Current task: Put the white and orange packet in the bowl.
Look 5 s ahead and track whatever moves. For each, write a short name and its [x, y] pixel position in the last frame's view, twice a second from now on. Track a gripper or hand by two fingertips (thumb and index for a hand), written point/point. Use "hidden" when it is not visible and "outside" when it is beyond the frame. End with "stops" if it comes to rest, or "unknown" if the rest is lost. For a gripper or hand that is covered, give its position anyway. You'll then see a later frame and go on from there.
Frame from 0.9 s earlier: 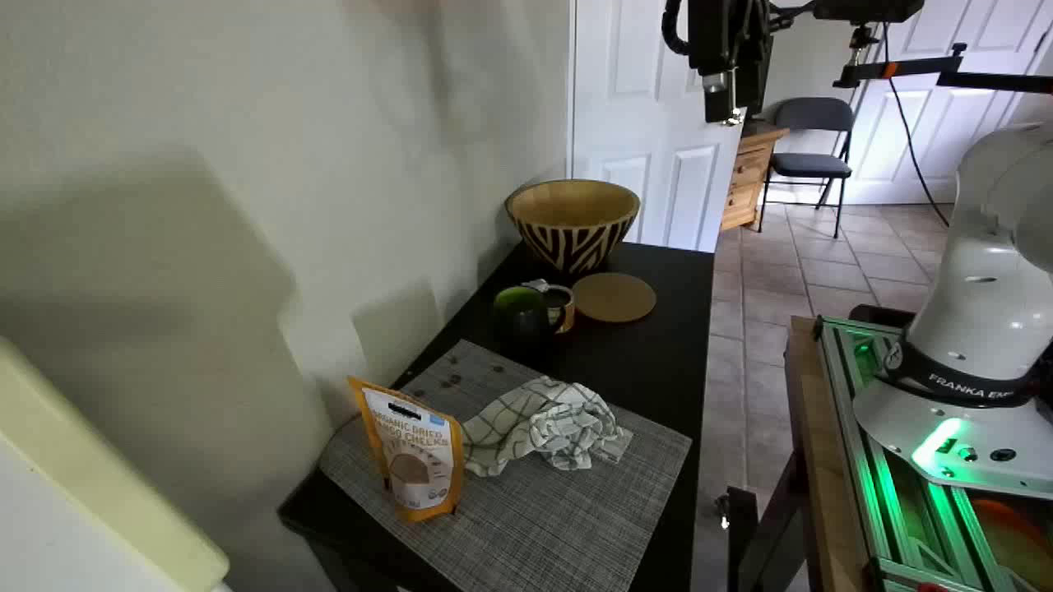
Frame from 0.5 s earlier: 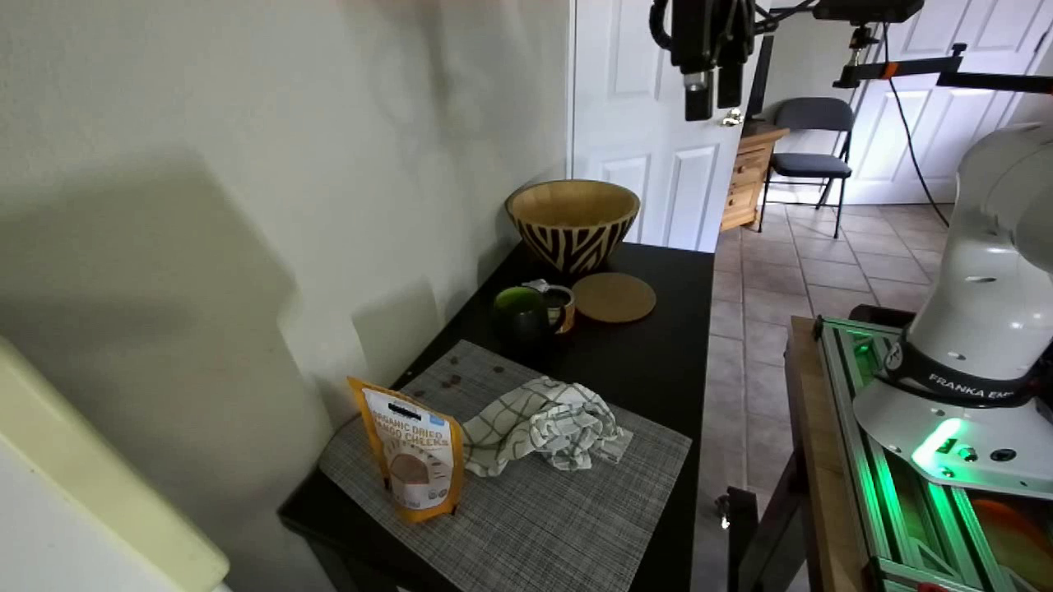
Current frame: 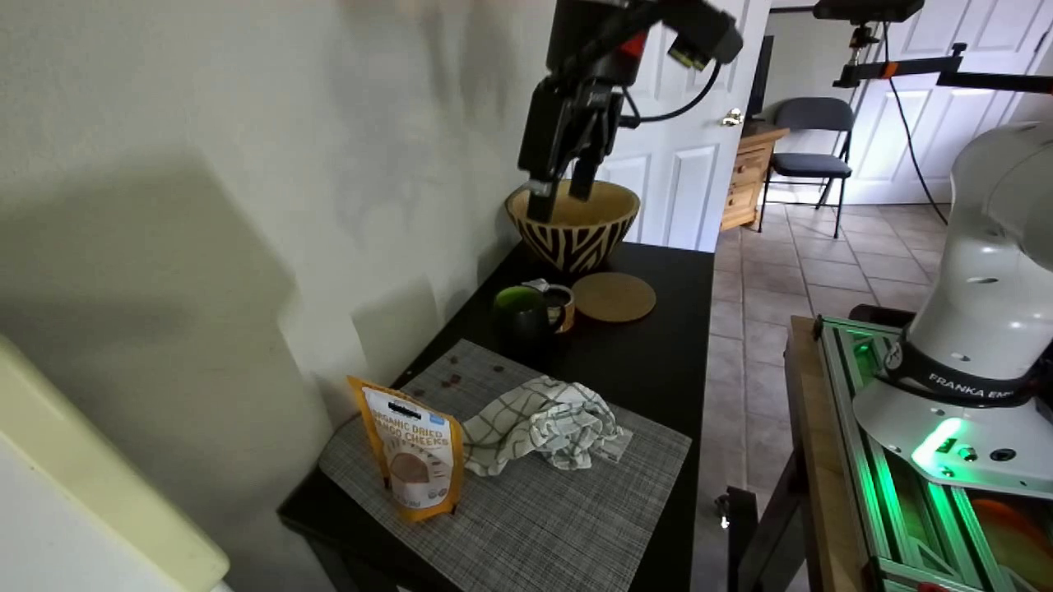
white and orange packet: [411, 452] [411, 452] [412, 452] [413, 453] [408, 463] [425, 403] [471, 293] [522, 226] [573, 160] [575, 152] [562, 189]
human hand: outside outside outside outside outside outside outside outside outside [964, 104]/[956, 118] [986, 111]/[977, 127]
gripper: [577, 199]/[541, 220] [506, 304]/[471, 351] [455, 337]/[416, 390] [416, 370]/[376, 415] [398, 403]/[385, 416] [409, 365]/[407, 366] [476, 189]/[475, 190] [563, 72]/[561, 72] [643, 53]/[641, 53] [593, 110]/[592, 109] [577, 154]/[576, 154]

